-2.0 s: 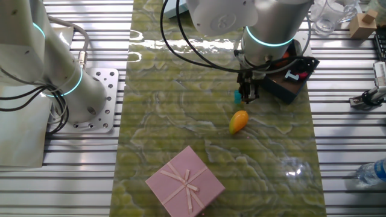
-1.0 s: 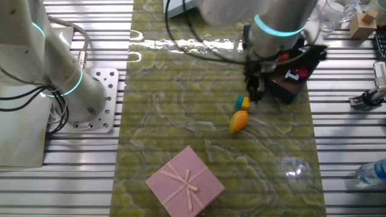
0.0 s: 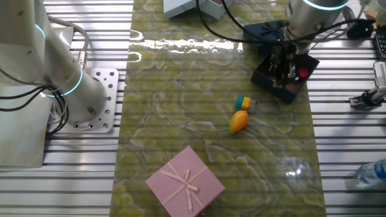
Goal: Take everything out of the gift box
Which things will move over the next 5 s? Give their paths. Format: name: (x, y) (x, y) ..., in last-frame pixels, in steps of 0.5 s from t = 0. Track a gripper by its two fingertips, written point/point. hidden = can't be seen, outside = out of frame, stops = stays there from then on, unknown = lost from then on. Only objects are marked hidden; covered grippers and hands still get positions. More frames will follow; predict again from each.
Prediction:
gripper: (274, 73)/(276, 84) (279, 65)/(281, 76) (282, 66)/(285, 76) (285, 67)/(286, 74) (285, 67)/(286, 73) (289, 68)/(289, 73) (292, 71)/(293, 76) (294, 70)/(295, 80) (295, 69)/(296, 79) (296, 73)/(296, 78) (295, 74)/(296, 79)

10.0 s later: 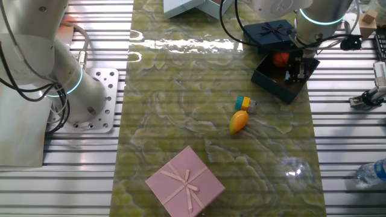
light blue toy bolt: (292, 76) (293, 75) (293, 73) (293, 71) (291, 70) (284, 83) (277, 96) (271, 106) (268, 112) (265, 117) (264, 115)
gripper: (292, 75)/(292, 80) (292, 76)/(292, 78) (294, 74)/(294, 76) (293, 69)/(293, 72) (291, 72)/(291, 75) (279, 85)/(280, 87) (273, 99)/(274, 102) (272, 109)/(273, 111) (269, 112)/(270, 115) (269, 113)/(270, 115) (269, 109)/(271, 115)

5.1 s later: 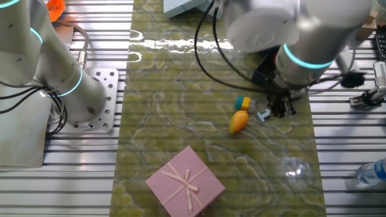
gripper: (271, 107)/(273, 112) (278, 99)/(280, 105) (284, 88)/(286, 94) (283, 79)/(285, 85) (282, 74)/(283, 79) (282, 70)/(283, 75) (281, 70)/(287, 80) (277, 71)/(288, 85) (272, 72)/(287, 86) (270, 70)/(288, 86) (272, 76)/(285, 88)

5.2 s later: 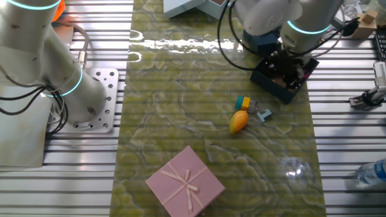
gripper: (272, 76)/(285, 88) (272, 75)/(285, 87) (268, 77)/(281, 89) (267, 76)/(280, 88) (266, 76)/(279, 88) (268, 80)/(277, 88) (267, 81)/(276, 88) stops

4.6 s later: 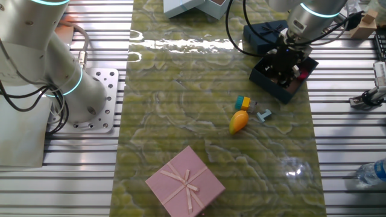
gripper: (267, 82)/(274, 88) (268, 82)/(274, 87) (272, 81)/(275, 83) (273, 81)/(274, 82) (270, 80)/(274, 84) (264, 76)/(280, 89) (263, 75)/(281, 91) (266, 81)/(276, 89) (266, 82)/(275, 89) (264, 80)/(277, 91) (262, 82)/(275, 92)

